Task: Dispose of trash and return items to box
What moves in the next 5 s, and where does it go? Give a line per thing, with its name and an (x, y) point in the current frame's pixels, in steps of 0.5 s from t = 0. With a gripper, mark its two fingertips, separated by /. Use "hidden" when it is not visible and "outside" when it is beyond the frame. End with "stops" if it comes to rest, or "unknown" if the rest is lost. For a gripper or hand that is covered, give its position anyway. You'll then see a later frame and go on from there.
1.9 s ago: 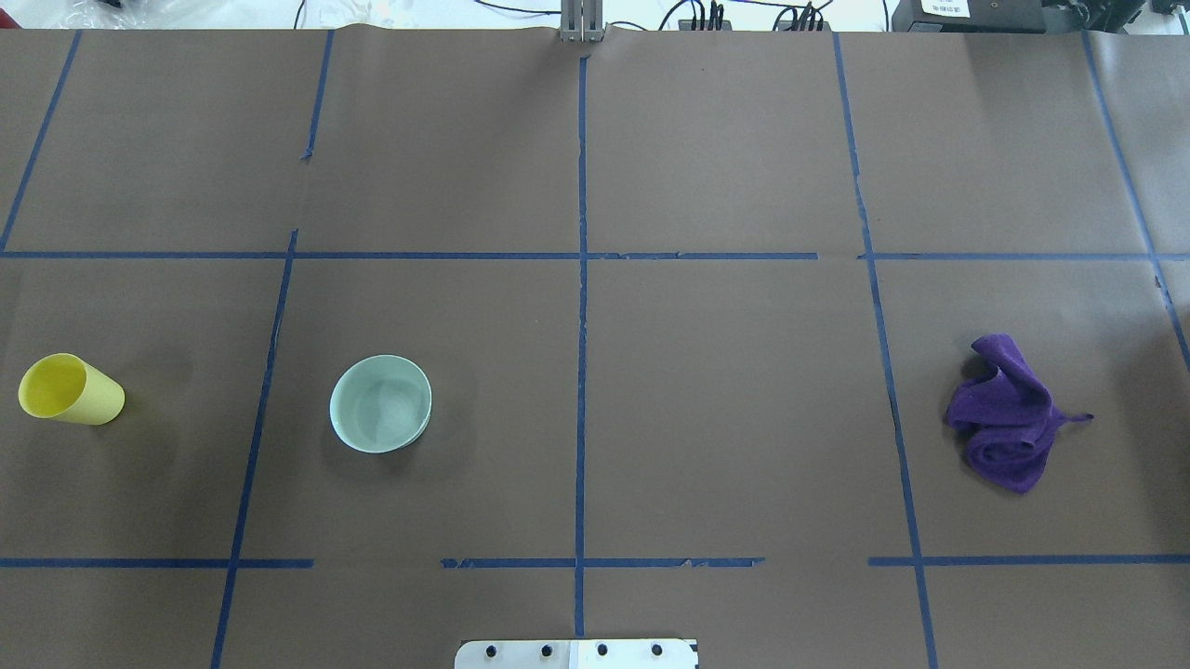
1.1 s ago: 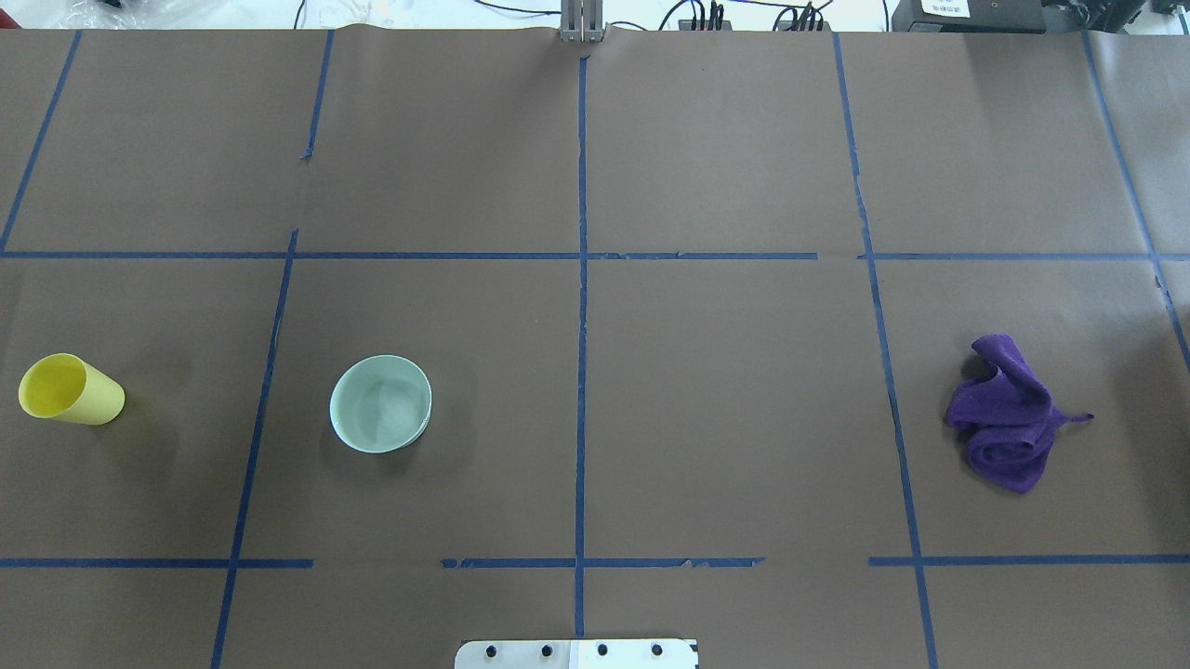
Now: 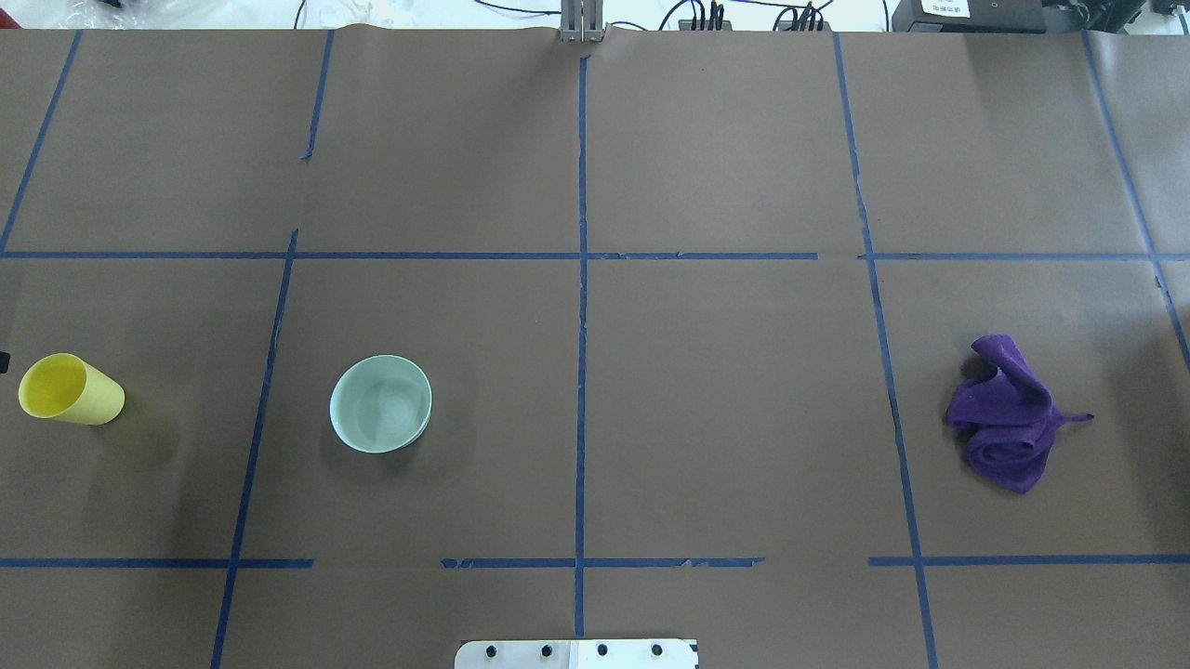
yellow cup: (71, 390) (71, 390) (71, 390) (71, 390) (77, 387) (92, 368) (90, 341) (67, 295) (16, 231) hidden hidden
robot's left gripper: outside/(6, 360) outside/(34, 388) (1, 388)/(61, 387) (18, 384)/(74, 383) (48, 385)/(69, 384) (72, 372)/(74, 372) (71, 343)/(73, 343) (51, 307)/(53, 307) outside outside outside
robot's right gripper: outside outside outside outside outside outside outside outside (1086, 330)/(1146, 336) (1010, 365)/(1072, 367) (989, 408)/(1053, 406)

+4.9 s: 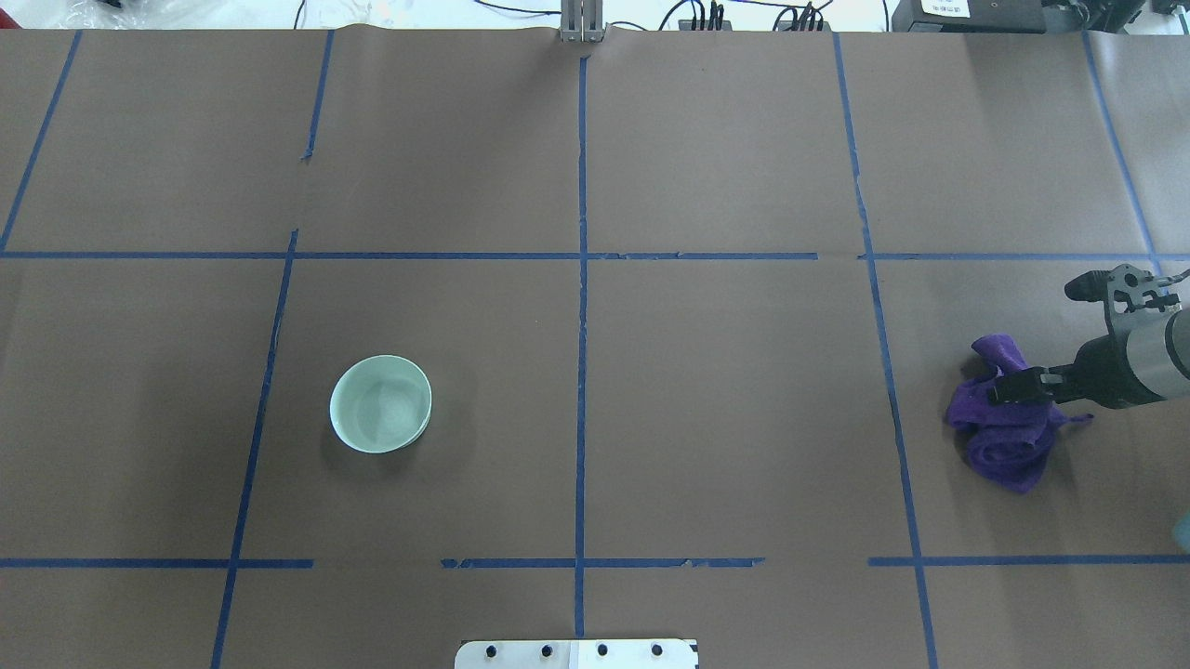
purple cloth: (1008, 414) (1009, 414) (1020, 416) (1055, 370) (1131, 320) (1166, 298) (1186, 284) hidden hidden hidden hidden
robot's left gripper: outside outside outside outside outside outside outside outside outside outside outside/(24, 240)
robot's right gripper: (990, 401)/(1053, 399) (994, 419)/(1040, 417) (1031, 417)/(1036, 417) (1078, 377)/(1083, 378) (1176, 328)/(1182, 328) outside outside outside outside outside outside

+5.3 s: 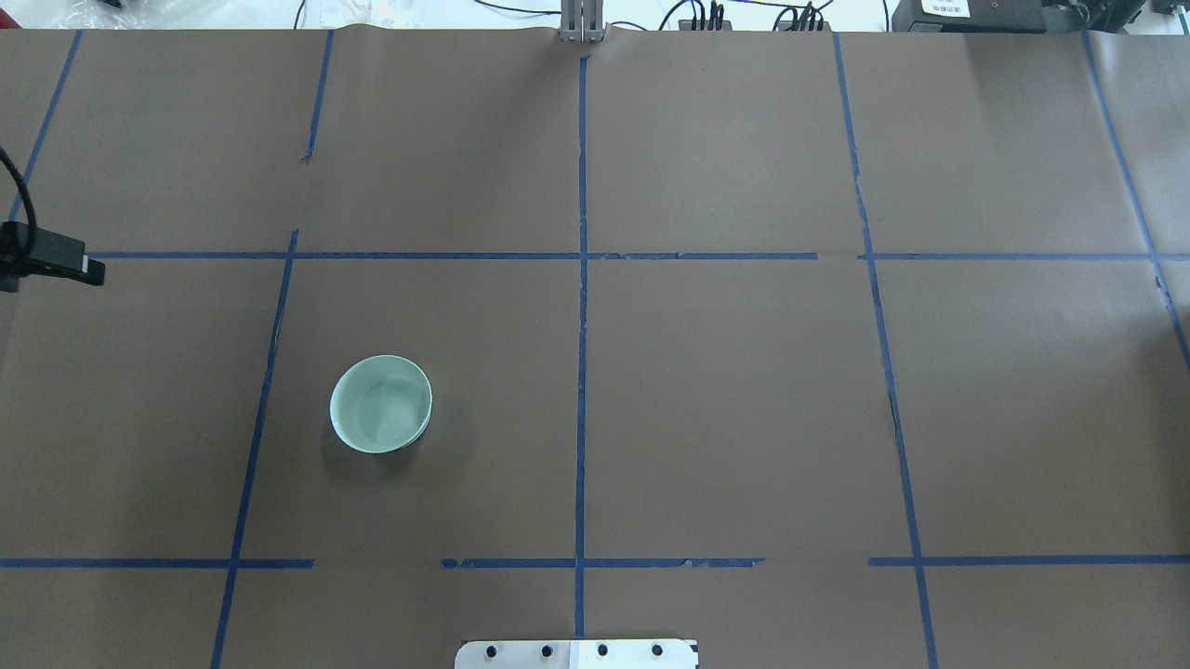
pale green bowl: (381, 403) (381, 403) (381, 403) (381, 403) (382, 402) (386, 397) (329, 326) (225, 256) (84, 202) hidden hidden
robot's left gripper: (19, 279)/(97, 275) (143, 339)/(217, 327) (264, 377)/(334, 360) (315, 411)/(379, 397) (331, 418)/(372, 410) (345, 410)/(347, 409) (293, 344)/(295, 344) (187, 260)/(190, 260) (32, 198)/(35, 199) outside outside

